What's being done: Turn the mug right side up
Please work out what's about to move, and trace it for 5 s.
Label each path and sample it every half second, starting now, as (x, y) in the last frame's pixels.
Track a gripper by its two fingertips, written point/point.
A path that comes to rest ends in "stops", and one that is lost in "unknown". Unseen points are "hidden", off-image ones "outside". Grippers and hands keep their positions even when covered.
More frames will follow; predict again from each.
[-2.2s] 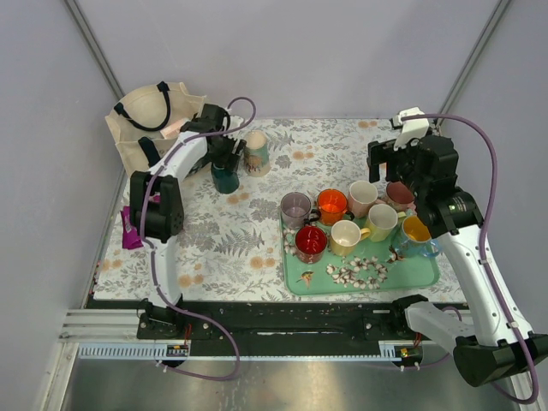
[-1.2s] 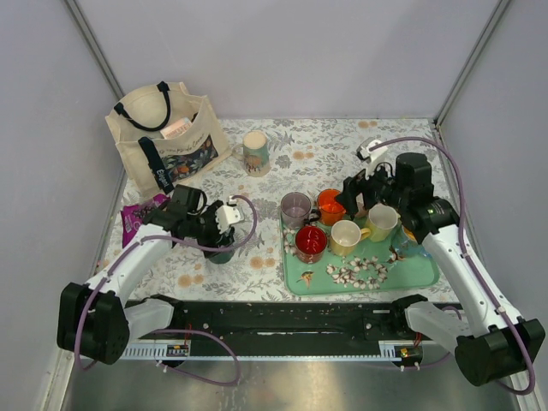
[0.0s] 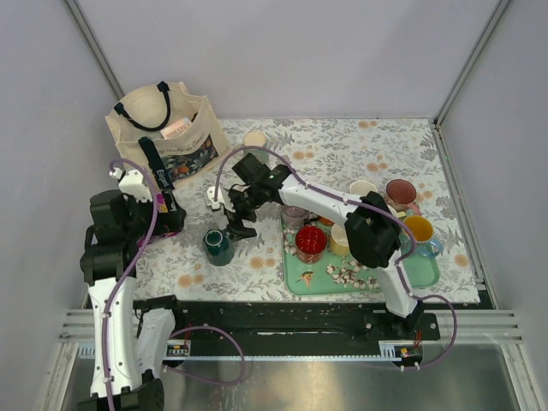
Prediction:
dark green mug: (219, 247) (221, 256) (222, 257) (222, 255) (232, 216) (233, 192) (236, 185) (243, 185) (259, 226) (285, 267) (308, 273)
robot's left gripper: (154, 213)/(185, 211) (159, 215)/(188, 211) (161, 211)/(190, 207) (156, 209)/(186, 207) (166, 196)/(196, 211) (182, 184)/(197, 218) (223, 176)/(229, 205) (235, 172)/(235, 174) (257, 204)/(257, 207) (288, 254)/(288, 256) (308, 260)/(308, 262)
robot's right gripper: (234, 241)/(225, 216) (253, 268)/(244, 246) (245, 267)/(244, 242) (238, 263)/(239, 261) (247, 242)/(248, 240) (247, 216)/(247, 217) (248, 211)/(248, 213) (251, 204)/(251, 210) (318, 165)/(312, 166) (356, 150)/(380, 136) (382, 170)/(416, 162)

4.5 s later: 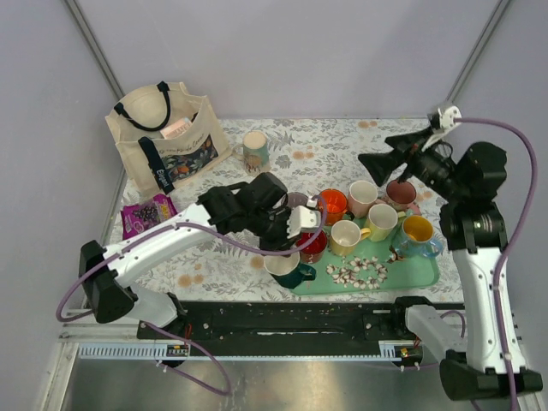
dark green mug: (287, 269) (310, 273) (310, 273) stops
tall cream patterned mug: (255, 154) (255, 154) (254, 159) (252, 164) (250, 168) (249, 173) (247, 178) (245, 182) (244, 187) (242, 192) (240, 197)
robot's left gripper: (290, 253)/(290, 256) (308, 259)/(309, 261) (311, 259)/(312, 261) (310, 260)/(311, 263) (311, 253)/(314, 269) (266, 186)/(281, 215) (207, 240)/(220, 270) (182, 240)/(203, 263) (180, 235)/(203, 256) (182, 228)/(206, 246) (198, 205)/(223, 205)
robot's right gripper: (359, 153)/(385, 138) (382, 171)/(416, 163) (383, 174)/(417, 167) (382, 174)/(416, 167) (376, 177)/(408, 168) (356, 179)/(378, 162) (307, 163)/(328, 151) (262, 131)/(280, 127) (254, 134)/(265, 131) (253, 147)/(261, 144) (237, 188)/(251, 184)

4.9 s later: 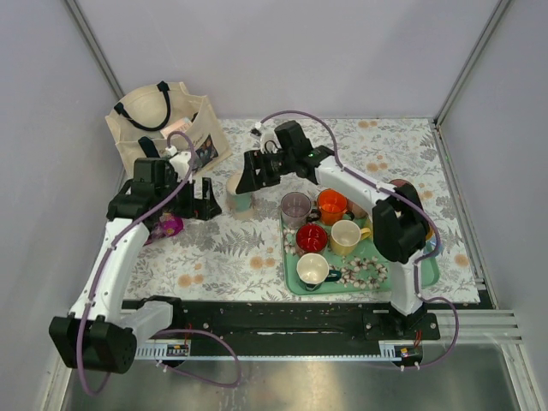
tall cream patterned mug: (241, 196) (238, 203) (236, 209) (233, 216) (230, 223) (228, 230) (225, 236) (223, 243) (220, 250) (225, 221) (231, 190)
robot's left gripper: (195, 207)/(220, 210) (212, 207)/(232, 194) (208, 197)/(229, 189) (198, 178)/(222, 175) (215, 190)/(239, 188) (221, 215)/(238, 226) (222, 205)/(234, 231) (175, 183)/(205, 197) (155, 190)/(187, 193) (157, 192)/(187, 197) (155, 191)/(186, 209)
robot's right gripper: (238, 191)/(252, 187) (281, 174)/(295, 163) (294, 195)/(309, 185) (298, 195)/(314, 186) (304, 203)/(321, 193) (301, 204)/(318, 195) (281, 218)/(287, 196) (256, 255)/(253, 230) (246, 260)/(244, 242) (241, 254)/(240, 250) (248, 237)/(249, 234)

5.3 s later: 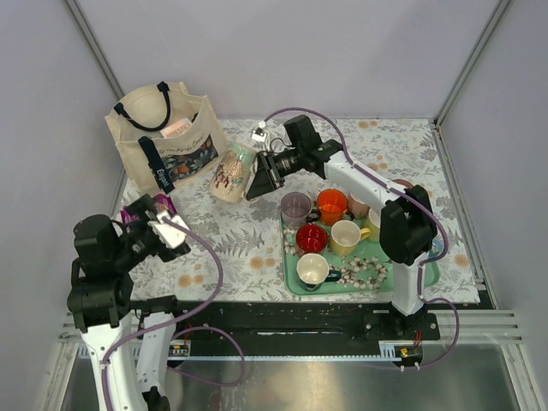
tall cream patterned mug: (234, 173) (225, 178) (230, 175) (238, 174) (238, 199) (239, 224) (238, 239) (236, 236) stops
robot's left gripper: (162, 197)/(185, 228) (176, 179)/(194, 207) (201, 165)/(212, 193) (229, 166)/(230, 167) (222, 189)/(223, 191) (227, 223)/(228, 224) (230, 224)/(231, 225) (227, 216)/(234, 224) (176, 159)/(208, 177) (156, 211)/(185, 203) (151, 229)/(175, 210)
robot's right gripper: (246, 198)/(248, 198) (245, 203)/(245, 204) (247, 203)/(247, 204) (251, 196)/(251, 198) (272, 173)/(275, 170) (299, 181)/(319, 164) (298, 196)/(310, 174) (297, 202)/(307, 179) (281, 219)/(285, 195) (247, 237)/(243, 215) (242, 257)/(238, 242)

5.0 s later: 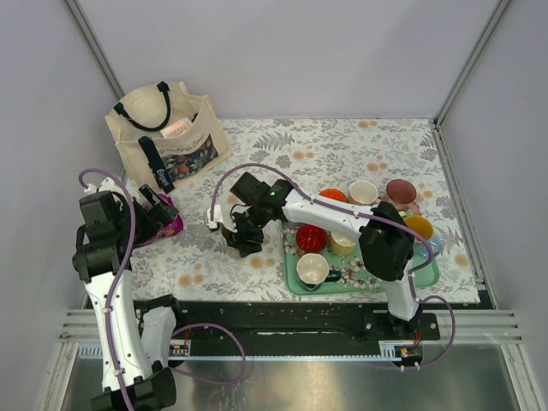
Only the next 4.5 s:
tall cream patterned mug: (236, 234) (237, 233) (245, 221) (310, 203) (384, 231) (379, 252) (367, 262) (365, 263) (368, 261) (372, 259)
robot's left gripper: (152, 228)/(176, 210) (158, 224)/(182, 207) (163, 218)/(185, 202) (182, 191)/(207, 186) (189, 175)/(212, 171) (189, 177)/(213, 175) (187, 181)/(212, 180) (187, 183)/(211, 182) (186, 181)/(210, 180) (173, 150)/(200, 152)
robot's right gripper: (242, 256)/(239, 242) (230, 246)/(229, 243) (246, 229)/(245, 226) (320, 203)/(320, 198) (379, 255)/(380, 250) (377, 272)/(376, 268) (368, 283)/(367, 279) (366, 281)/(365, 277) (375, 276)/(365, 243) (343, 199)/(365, 173)

